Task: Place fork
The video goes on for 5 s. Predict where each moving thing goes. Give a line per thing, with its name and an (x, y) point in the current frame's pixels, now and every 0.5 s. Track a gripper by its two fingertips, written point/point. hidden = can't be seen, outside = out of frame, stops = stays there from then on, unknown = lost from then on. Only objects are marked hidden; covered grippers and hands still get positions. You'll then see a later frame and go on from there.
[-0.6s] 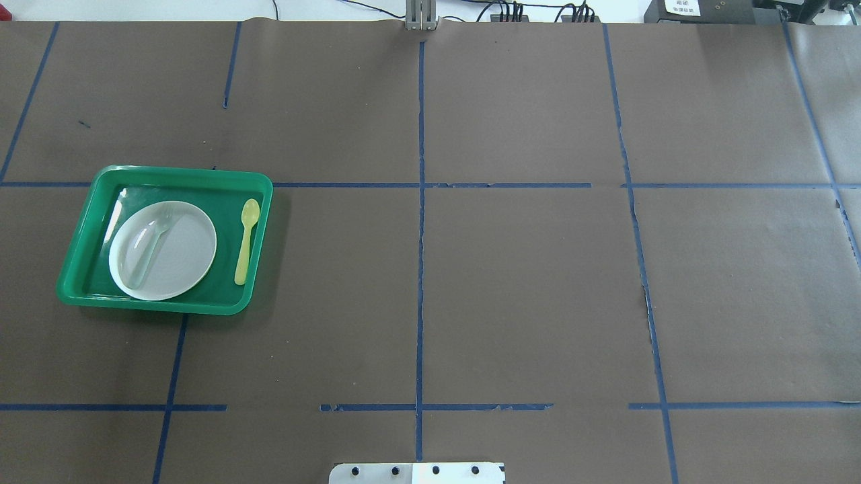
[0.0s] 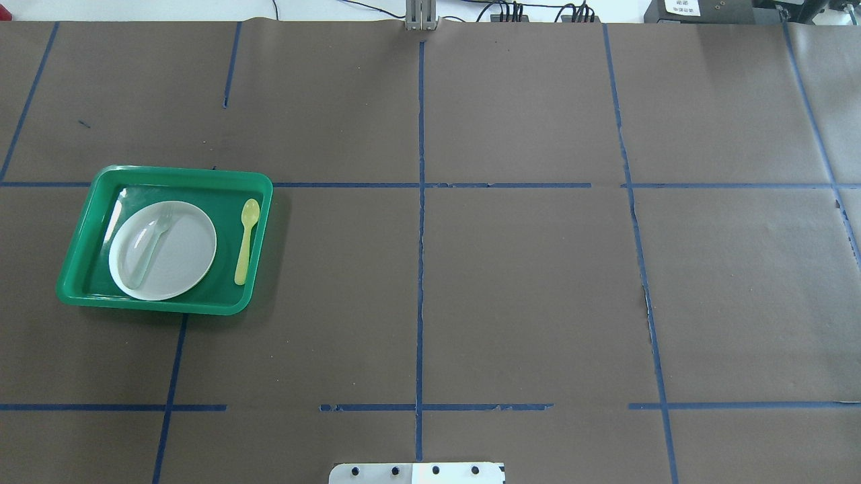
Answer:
translucent plastic fork: (152, 250) (152, 250) (152, 250) (152, 250) (152, 250) (152, 250) (152, 250) (153, 249) (150, 244) (124, 233) (97, 229)
robot's left gripper: outside outside (32, 170)/(87, 178) (100, 211)/(149, 216) (119, 230)/(167, 236) (126, 235)/(173, 241) (131, 239)/(175, 245) (146, 243)/(168, 246) (156, 241)/(164, 242) (132, 232)/(140, 232) (95, 223)/(103, 224)

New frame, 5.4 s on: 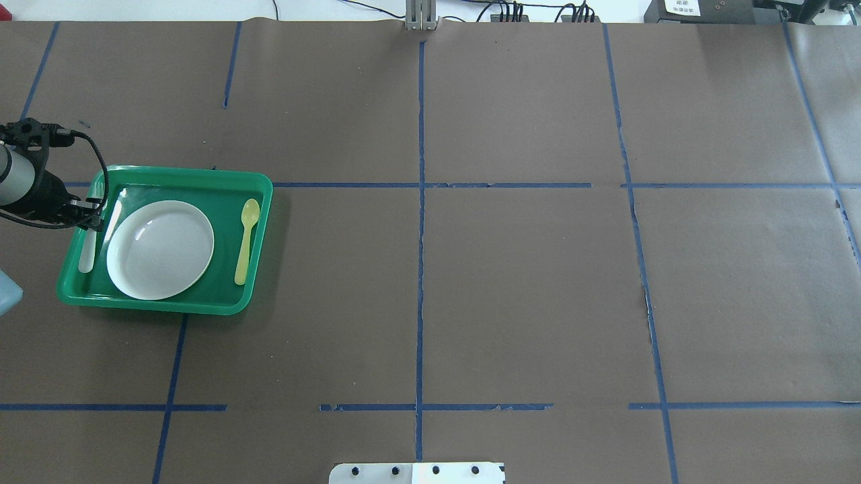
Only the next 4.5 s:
robot's left gripper: (89, 226)/(98, 226) (81, 225)/(105, 226) (63, 199)/(115, 201) outside/(24, 147) outside outside outside outside stops

